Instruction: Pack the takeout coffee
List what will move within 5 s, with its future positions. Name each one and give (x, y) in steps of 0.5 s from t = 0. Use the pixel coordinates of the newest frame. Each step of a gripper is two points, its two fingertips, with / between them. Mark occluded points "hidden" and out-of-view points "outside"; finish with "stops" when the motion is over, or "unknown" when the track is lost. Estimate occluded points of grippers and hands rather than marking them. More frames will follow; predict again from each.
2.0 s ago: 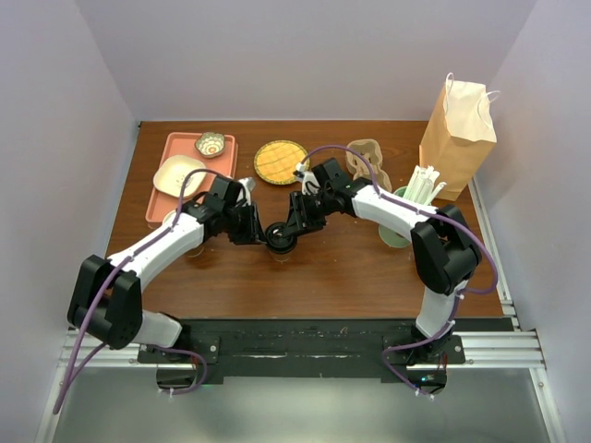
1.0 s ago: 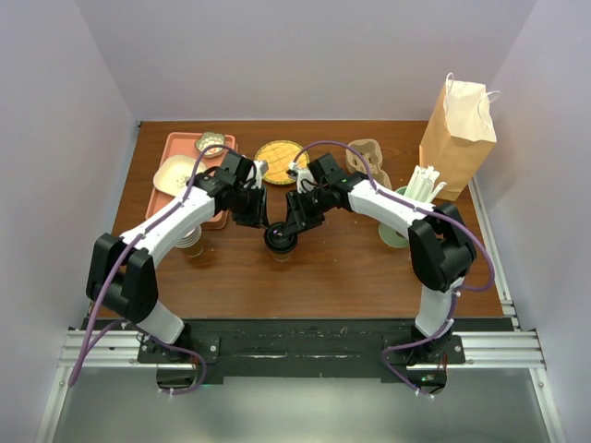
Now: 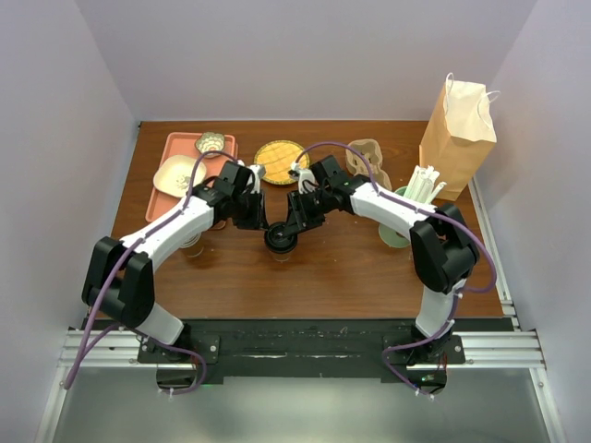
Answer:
coffee cup with black lid: (281, 242) (282, 241) (288, 242) (294, 241) (296, 240) (296, 240) (296, 240) (302, 245) (309, 246) stops
robot's left gripper: (261, 230)/(266, 230) (263, 229)/(268, 229) (264, 230)/(272, 231) (269, 229)/(281, 230) (263, 220)/(286, 222) (282, 214)/(308, 231) (282, 220)/(306, 238) (295, 228)/(313, 242) (304, 228)/(324, 243) (284, 212)/(311, 224) (232, 210)/(264, 218)
robot's right gripper: (286, 237)/(294, 235) (287, 236)/(294, 234) (290, 235)/(302, 232) (291, 231)/(308, 228) (302, 221)/(322, 217) (334, 183)/(365, 180) (342, 181)/(376, 180) (344, 180)/(377, 179) (349, 179)/(382, 179) (343, 190)/(375, 189) (312, 233)/(341, 227)

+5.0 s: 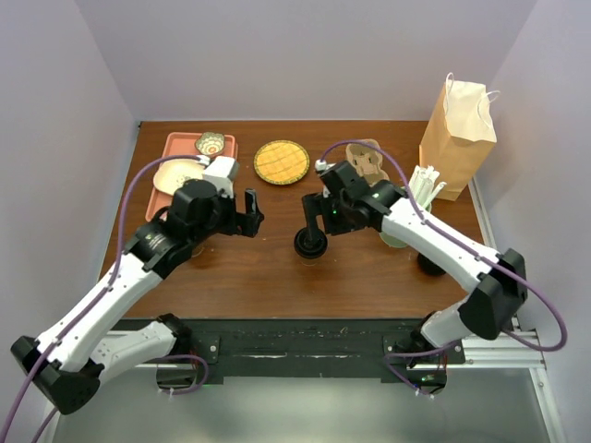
coffee cup with black lid: (310, 246) (309, 247) (307, 247) (311, 250) (313, 251) (329, 241) (345, 231) (352, 228) stops
robot's left gripper: (229, 208)/(262, 215) (215, 205)/(249, 206) (216, 202)/(251, 206) (215, 202)/(250, 207) (215, 202)/(250, 207) (215, 202)/(250, 206) (213, 204)/(248, 208) (212, 202)/(247, 206) (220, 200)/(255, 202) (227, 209)/(259, 211) (230, 215)/(262, 217)
robot's right gripper: (309, 235)/(339, 229) (302, 241)/(331, 230) (296, 247)/(321, 237) (298, 245)/(325, 234) (301, 246)/(328, 235) (307, 242)/(333, 232) (337, 221)/(365, 215) (340, 203)/(370, 197) (385, 105)/(421, 106) (438, 89)/(471, 92) (436, 95)/(461, 97)

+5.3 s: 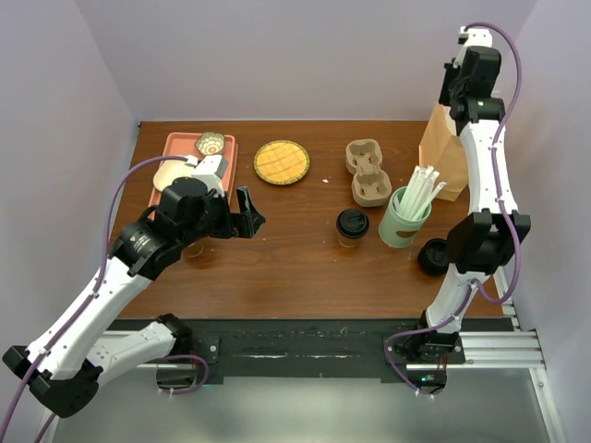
brown paper bag: (457, 140) (433, 109) (418, 85) (324, 115) (319, 178) (314, 240) (308, 267) (307, 267) (300, 255) (289, 257) (282, 263)
robot's left gripper: (231, 216)/(263, 219) (229, 216)/(260, 218) (214, 206)/(249, 206) (178, 183)/(216, 178) (160, 174)/(200, 167) (181, 187)/(218, 182) (239, 194)/(268, 209) (287, 194)/(301, 221) (298, 192)/(298, 192) (255, 200)/(255, 200) (244, 223)/(246, 222)
robot's right gripper: (450, 90)/(450, 90) (476, 50)/(476, 50) (430, 9)/(430, 9) (355, 35)/(355, 35) (275, 158)/(275, 158) (290, 184)/(290, 182) (302, 243)/(302, 243) (303, 250)/(303, 249) (304, 259)/(300, 228) (305, 185)/(317, 167) (309, 209)/(326, 213)

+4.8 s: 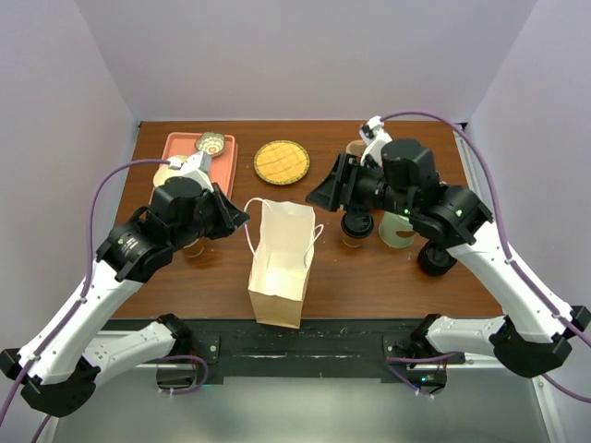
brown paper bag: (282, 263) (282, 264) (282, 265) (281, 265) (280, 266) (280, 266) (281, 265) (278, 260) (274, 253) stops
robot's left gripper: (247, 216)/(247, 216) (233, 214)/(255, 211) (260, 203)/(282, 212) (258, 210)/(259, 211) (244, 245)/(244, 245) (238, 243)/(238, 243) (239, 250)/(247, 247) (209, 221)/(232, 217) (204, 192)/(230, 193) (223, 185)/(247, 190) (243, 196)/(254, 199)
robot's right gripper: (307, 197)/(324, 199) (307, 220)/(323, 223) (307, 223)/(322, 225) (317, 230)/(318, 230) (318, 234)/(318, 234) (319, 234)/(319, 234) (315, 230)/(315, 230) (301, 221)/(304, 219) (291, 204)/(297, 196) (283, 182)/(302, 166) (319, 205)/(340, 204)

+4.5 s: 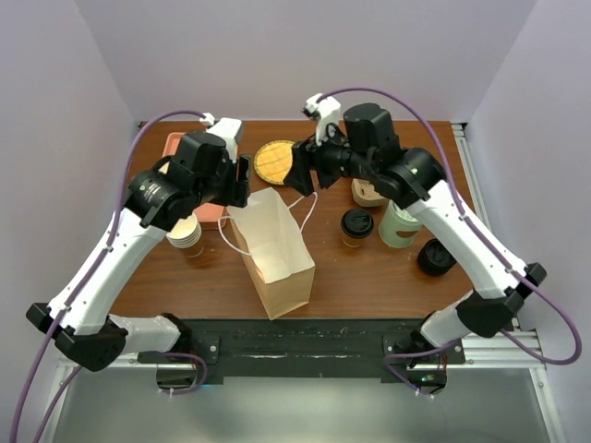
cardboard cup carrier: (368, 172) (368, 172) (368, 172) (368, 172) (368, 172) (368, 172) (368, 172) (368, 170) (369, 168) (370, 166) (375, 148)
robot's left gripper: (225, 186)/(249, 191) (244, 196)/(253, 199) (237, 200)/(237, 200) (240, 210)/(240, 210) (228, 204)/(241, 203) (209, 201)/(237, 203) stops
robot's right gripper: (285, 181)/(304, 166) (319, 208)/(340, 208) (332, 197)/(356, 198) (358, 156)/(382, 155) (354, 157)/(371, 153) (359, 165)/(375, 161) (364, 166)/(380, 163) (361, 169)/(377, 166) (364, 170)/(374, 169) (366, 166)/(374, 165) (370, 149)/(380, 148)

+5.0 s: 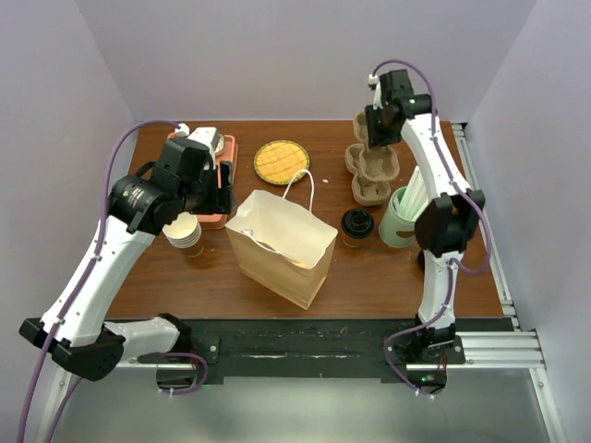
cardboard cup carrier: (376, 147) (333, 127) (293, 156) (280, 186) (276, 204) (283, 217) (286, 230) (289, 236) (291, 246) (291, 248) (291, 253)
robot's left gripper: (207, 200)/(233, 202) (210, 206)/(234, 207) (220, 206)/(238, 207) (232, 208)/(241, 209) (235, 210)/(237, 210) (239, 207)/(239, 207) (243, 208)/(243, 208) (244, 213)/(244, 213) (241, 217)/(241, 217) (237, 220)/(239, 219) (235, 217)/(235, 217)
robot's right gripper: (372, 145)/(381, 144) (344, 112)/(355, 109) (294, 163)/(302, 157) (279, 191)/(287, 184) (272, 203)/(280, 195) (281, 220)/(289, 212) (286, 232)/(293, 223) (288, 235)/(295, 226) (288, 251)/(294, 242) (288, 255)/(294, 246) (285, 261)/(291, 250)

